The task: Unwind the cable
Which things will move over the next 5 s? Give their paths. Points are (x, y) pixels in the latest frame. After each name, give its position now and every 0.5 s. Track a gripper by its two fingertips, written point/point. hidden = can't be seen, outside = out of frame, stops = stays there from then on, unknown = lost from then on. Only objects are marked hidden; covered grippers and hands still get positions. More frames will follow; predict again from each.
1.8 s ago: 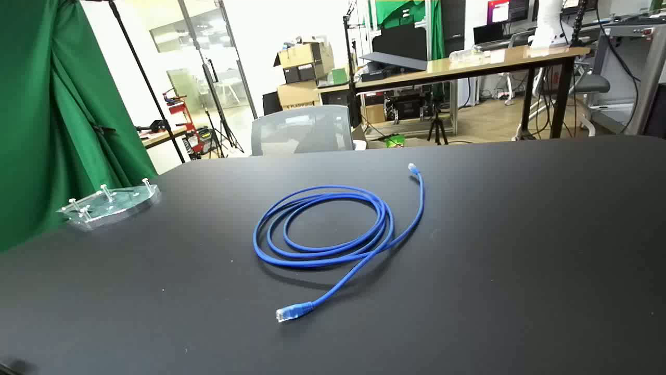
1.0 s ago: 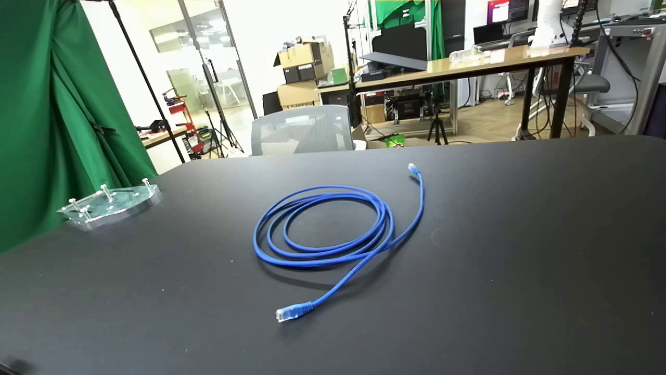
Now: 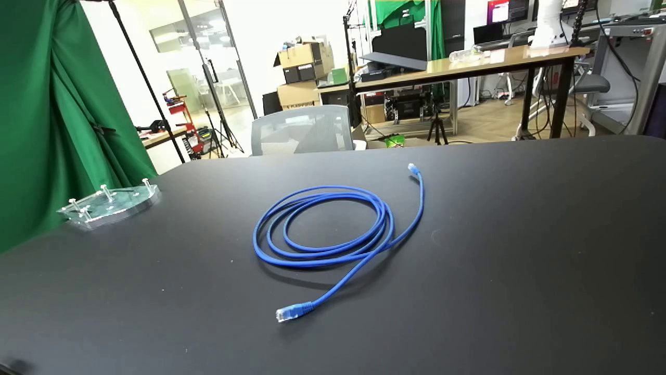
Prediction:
gripper: outside outside/(237, 17) (331, 67)/(269, 76) (339, 84)/(277, 91) (369, 181)/(306, 166) (395, 217)/(334, 198) (403, 239)/(345, 218) (389, 256)/(343, 236) (378, 259)/(360, 251) (373, 257)/(371, 256) (373, 241)/(371, 240)

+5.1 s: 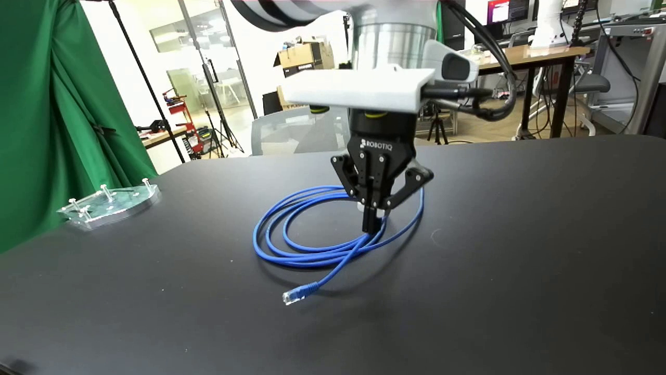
blue ethernet cable: (334, 232) (329, 219) (317, 218) (308, 224) (307, 227) (310, 224) (312, 220) (311, 221) (310, 223) (313, 219) (316, 216)
gripper: (374, 231)/(371, 231) (341, 155)/(338, 155) (291, 130)/(289, 130) (279, 125)/(277, 126) (295, 126)/(294, 127) (292, 130)/(290, 131) (290, 129)/(288, 129) (289, 132)/(288, 132) (294, 137)/(292, 138) (297, 140)/(296, 140) (302, 147)/(301, 147)

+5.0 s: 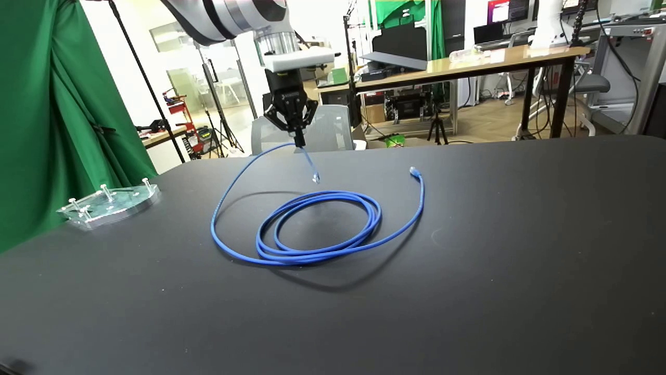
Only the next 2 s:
gripper: (302, 147)/(301, 147) (311, 151)/(297, 155) (316, 146)/(284, 153) (319, 165)/(279, 169) (310, 180)/(266, 180)

